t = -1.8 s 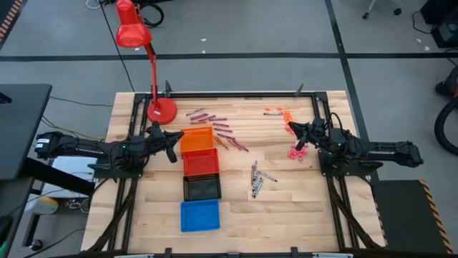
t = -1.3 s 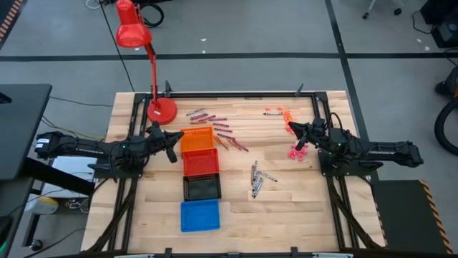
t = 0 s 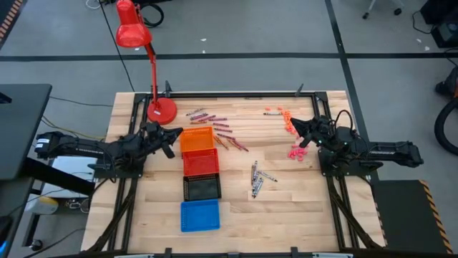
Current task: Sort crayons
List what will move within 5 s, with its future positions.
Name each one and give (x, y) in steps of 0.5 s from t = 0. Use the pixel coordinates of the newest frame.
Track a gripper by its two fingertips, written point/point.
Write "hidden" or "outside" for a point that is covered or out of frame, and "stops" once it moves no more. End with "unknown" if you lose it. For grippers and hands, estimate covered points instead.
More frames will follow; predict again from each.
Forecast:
robot's left gripper: (183, 129)/(183, 129) (181, 124)/(181, 124) (186, 122)/(186, 122) (195, 138)/(195, 138) stops
robot's right gripper: (290, 119)/(290, 119) (287, 121)/(288, 121) (270, 130)/(270, 129) (253, 145)/(254, 141) (258, 163)/(258, 156) (266, 179)/(267, 172) (268, 177)/(268, 172) (268, 175)/(268, 174) (268, 172)/(268, 171) (254, 170)/(254, 169) (225, 170)/(225, 169)

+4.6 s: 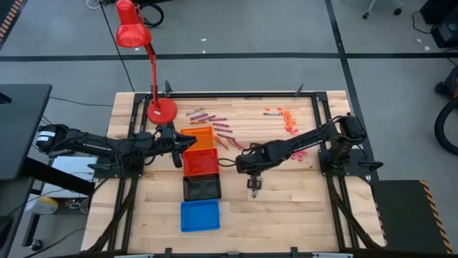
robot's right gripper: (249, 170)/(249, 169) (221, 169)/(221, 167) (204, 167)/(204, 166) (203, 181)/(203, 180) (207, 186)/(206, 184) (209, 184)/(208, 182) (209, 183)/(208, 178) (219, 155)/(219, 149) (232, 155)/(232, 150) (245, 161)/(245, 156) (246, 150)/(247, 145)

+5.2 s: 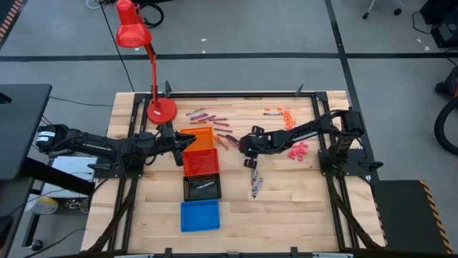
red crayon: (235, 144) (235, 144) (232, 148) (228, 150) (221, 148) (206, 156) (199, 159) (199, 162) (201, 162) (201, 157) (201, 157)
robot's right gripper: (244, 150)/(246, 145) (247, 151)/(248, 147) (247, 149)/(248, 148) (243, 150)/(244, 149) (231, 151)/(231, 150) (214, 158)/(214, 156) (206, 163)/(206, 162) (204, 163)/(204, 162) (205, 165)/(205, 161) (218, 151)/(219, 146) (232, 152)/(233, 147)

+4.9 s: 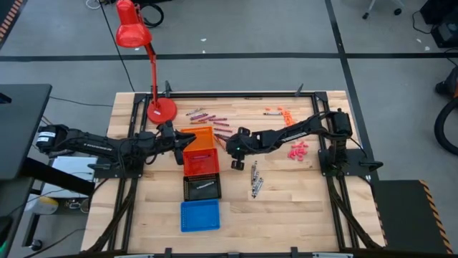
orange crayon: (221, 143) (221, 143) (220, 144) (220, 148) (218, 146) (210, 143) (202, 138) (196, 140) (194, 144) stops
robot's right gripper: (230, 152)/(231, 147) (233, 154)/(235, 147) (236, 154)/(237, 149) (238, 151)/(238, 151) (234, 140)/(235, 139) (220, 140)/(220, 138) (209, 139)/(209, 138) (202, 140)/(202, 139) (199, 143)/(199, 141) (204, 141)/(204, 136) (222, 141)/(222, 136)

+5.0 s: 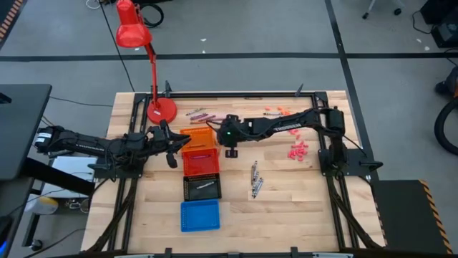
robot's right gripper: (222, 141)/(222, 136) (220, 144)/(219, 139) (219, 145)/(219, 141) (227, 148)/(227, 143) (233, 154)/(232, 149) (237, 158)/(235, 151) (239, 154)/(239, 154) (238, 141)/(238, 141) stops

